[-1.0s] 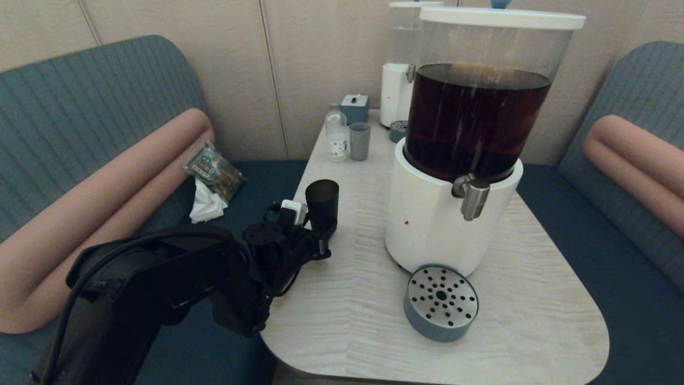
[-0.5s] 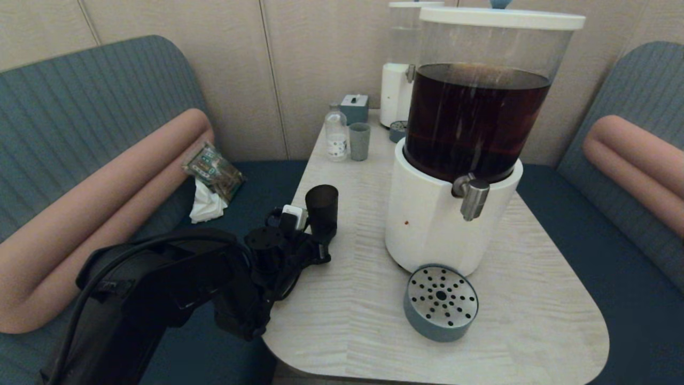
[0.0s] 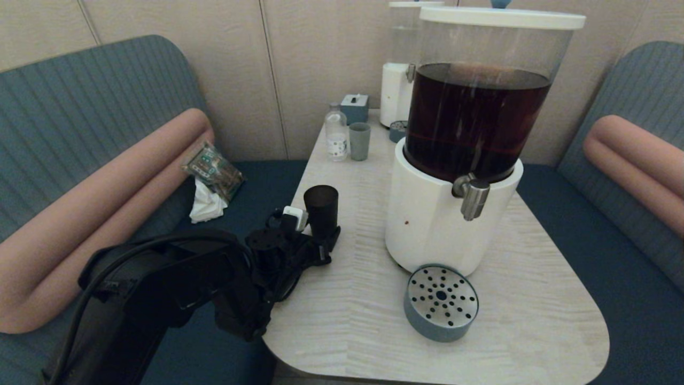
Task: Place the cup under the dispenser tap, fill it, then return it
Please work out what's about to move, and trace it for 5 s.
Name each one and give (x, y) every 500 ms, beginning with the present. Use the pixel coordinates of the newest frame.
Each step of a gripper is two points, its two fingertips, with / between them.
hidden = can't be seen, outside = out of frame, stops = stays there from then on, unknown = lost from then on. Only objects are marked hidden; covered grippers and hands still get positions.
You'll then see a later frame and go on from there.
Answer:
black robot gripper: (301, 219)/(340, 228) (297, 220)/(339, 230) (287, 228)/(331, 238) (265, 225)/(312, 236) (233, 207)/(256, 214) (153, 198)/(166, 203) outside outside outside outside outside

